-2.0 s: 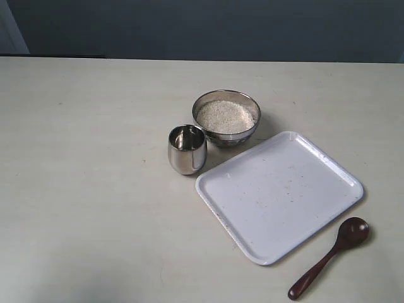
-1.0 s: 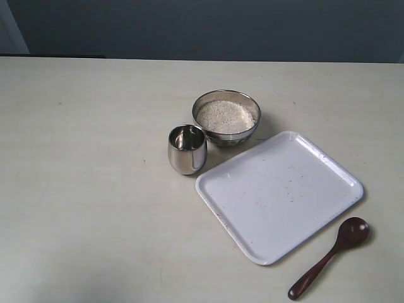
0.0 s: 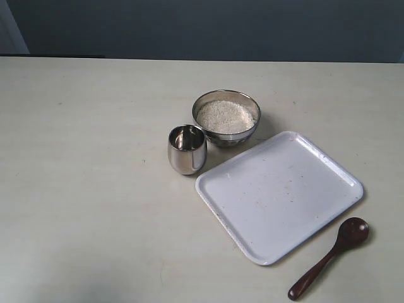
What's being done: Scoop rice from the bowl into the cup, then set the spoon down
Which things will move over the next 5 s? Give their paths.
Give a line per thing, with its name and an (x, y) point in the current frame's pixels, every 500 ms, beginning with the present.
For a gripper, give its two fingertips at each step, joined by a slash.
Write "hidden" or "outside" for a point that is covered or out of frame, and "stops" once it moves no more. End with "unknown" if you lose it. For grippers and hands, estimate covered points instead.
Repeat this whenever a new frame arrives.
dark red wooden spoon: (332, 255) (332, 255) (332, 255) (332, 255) (332, 256) (333, 261) (338, 254) (351, 184) (325, 103) (284, 97) (254, 90)
robot's right gripper: outside (360, 224)/(360, 224) (310, 253)/(334, 278) (306, 269)/(326, 290) (302, 269)/(317, 287) (303, 283)/(315, 298) (308, 295)/outside (346, 219)/(361, 223) (334, 119)/(341, 110) (316, 101)/(317, 91) (286, 90)/(284, 81)

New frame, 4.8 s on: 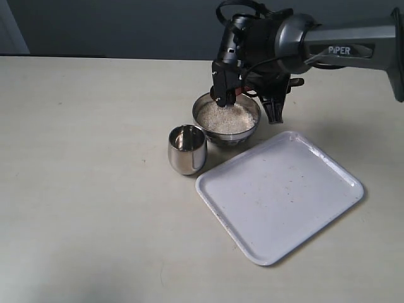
dark red wooden spoon: (254, 89) (253, 92) (251, 96) (248, 107) (245, 111) (244, 113) (247, 114) (251, 112) (251, 115) (247, 114) (244, 110)
robot's right gripper: (284, 92)/(283, 83) (286, 87)/(284, 78) (284, 90)/(281, 81) (281, 97)/(278, 89) (275, 115)/(272, 107) (267, 117)/(265, 108) (282, 122)/(281, 114) (281, 120)/(281, 111) (279, 127)/(279, 119) (274, 131)/(275, 123) (270, 128)/(271, 120)

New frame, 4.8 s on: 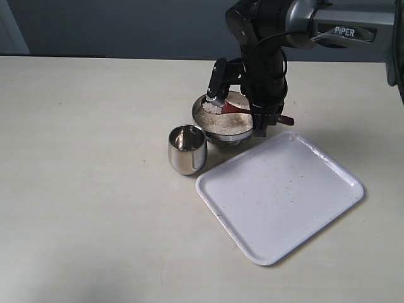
dark red wooden spoon: (245, 111) (243, 109) (241, 106) (233, 117) (226, 128) (223, 128) (223, 123) (225, 119) (225, 118) (218, 119) (211, 120)
robot's right gripper: (271, 127)/(272, 119) (269, 128)/(271, 120) (266, 122)/(268, 114) (235, 131)/(237, 123) (251, 149)/(253, 141) (249, 144)/(250, 135) (256, 134)/(256, 125) (255, 132)/(254, 123) (258, 124)/(258, 114) (250, 130)/(249, 120) (245, 122)/(244, 111)

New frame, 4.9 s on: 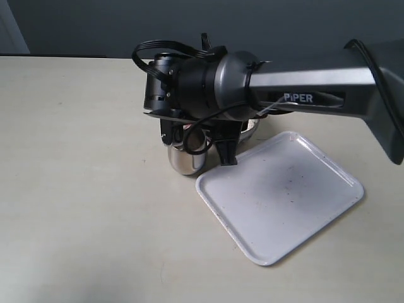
dark red wooden spoon: (211, 120) hidden hidden hidden hidden hidden hidden hidden (246, 131) (276, 146) (284, 193)
robot's right gripper: (245, 123)/(244, 112) (245, 121)/(244, 110) (249, 124)/(249, 113) (259, 125)/(259, 115) (248, 116)/(246, 105) (244, 131)/(247, 120) (245, 114)/(254, 105) (246, 105)/(254, 96) (256, 161)/(267, 156) (285, 178)/(295, 175) (293, 222)/(303, 219)

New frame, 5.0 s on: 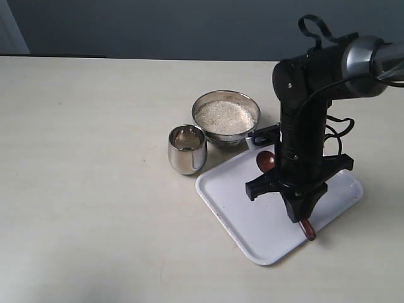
robot's right gripper: (293, 222)/(303, 219) (287, 221)/(297, 217) (285, 220)/(298, 215) (288, 214)/(306, 207) (303, 140)/(304, 140) (336, 148)/(336, 148) (341, 172)/(341, 172) outside outside outside outside

